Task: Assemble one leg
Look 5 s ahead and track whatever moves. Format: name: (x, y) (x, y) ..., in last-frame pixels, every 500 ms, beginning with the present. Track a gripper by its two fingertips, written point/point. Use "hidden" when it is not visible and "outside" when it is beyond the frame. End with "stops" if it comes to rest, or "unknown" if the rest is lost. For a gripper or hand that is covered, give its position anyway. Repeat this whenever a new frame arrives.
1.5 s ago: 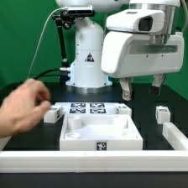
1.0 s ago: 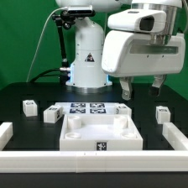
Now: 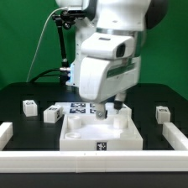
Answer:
white square tabletop: (100, 134) (100, 134) (100, 134) (100, 134) (100, 134) (99, 134) (96, 134) (96, 135) (112, 136) (132, 139) (137, 140)
gripper: (103, 117)/(117, 109) (97, 121)/(109, 112) (101, 120)/(103, 110) (98, 118)/(99, 109) (96, 122)/(96, 112) (96, 122)/(96, 114) (96, 119)/(96, 118) (96, 119)/(96, 118) (110, 121)/(110, 120) (126, 124)/(126, 123) (128, 124)/(127, 123)

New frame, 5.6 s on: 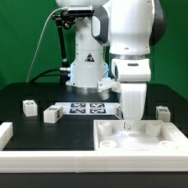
gripper: (129, 129)/(125, 119) (129, 129)/(125, 118) (134, 113)/(134, 105) (130, 112)/(145, 105) (147, 106)/(172, 104) (151, 106)/(177, 104) (151, 106)/(177, 105) (151, 110)/(176, 109) (150, 113)/(174, 113) (154, 113)/(168, 113) (156, 113)/(166, 113)

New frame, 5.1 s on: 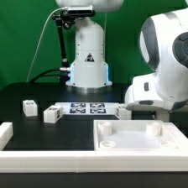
white table leg with tags: (162, 115) (158, 98) (160, 95) (159, 91) (158, 92) (158, 102) (158, 102) (160, 102) (165, 105) (169, 109) (166, 119)
gripper: (156, 113)/(166, 113) (152, 96)/(163, 96) (157, 98)/(169, 98) (151, 90)/(164, 89) (153, 88)/(166, 86) (149, 103)/(160, 102) (151, 103)/(162, 102) (155, 104)/(167, 103) (158, 104)/(171, 103) (159, 110)/(173, 109) (152, 120)/(165, 119)

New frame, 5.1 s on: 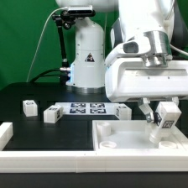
white square tabletop: (136, 140) (136, 140) (136, 140) (136, 140) (133, 139) (129, 138) (127, 138) stops
white table leg with tags: (165, 121) (168, 121) (171, 121) (175, 122) (173, 124) (166, 126) (162, 126) stops
gripper: (155, 120)/(168, 120) (169, 118)/(181, 117) (168, 116)/(181, 115) (165, 122)/(179, 121) (165, 126)/(178, 125) (156, 127)/(169, 126) (154, 129)/(167, 128) (145, 130)/(175, 127) (146, 124)/(176, 122) (148, 124)/(178, 121) (151, 129)/(181, 121)

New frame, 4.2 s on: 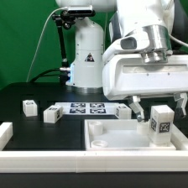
white square tabletop: (127, 138) (127, 138) (127, 138) (127, 138) (127, 138) (130, 138) (136, 139) stops
white table leg with tags: (161, 126) (161, 126) (161, 126) (161, 126) (161, 126) (162, 126) (165, 126) (167, 126) (169, 126) stops
gripper: (148, 120)/(177, 117) (151, 128)/(181, 122) (148, 130)/(179, 122) (145, 127)/(175, 120) (151, 127)/(168, 123) (153, 126)/(167, 123) (160, 125)/(175, 124) (164, 124)/(175, 126) (163, 123)/(181, 126) (155, 125)/outside (151, 127)/(182, 122)

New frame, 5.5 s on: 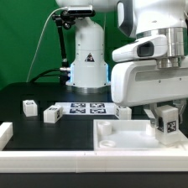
gripper: (159, 126)/(174, 123) (159, 126)/(174, 124) (160, 126)/(175, 126) (163, 125)/(172, 126) (158, 124)/(186, 125) (154, 128)/outside (156, 131)/(181, 126) (162, 130)/(175, 127) (159, 130)/(173, 128) (160, 129)/(174, 128) (161, 128)/(172, 129)

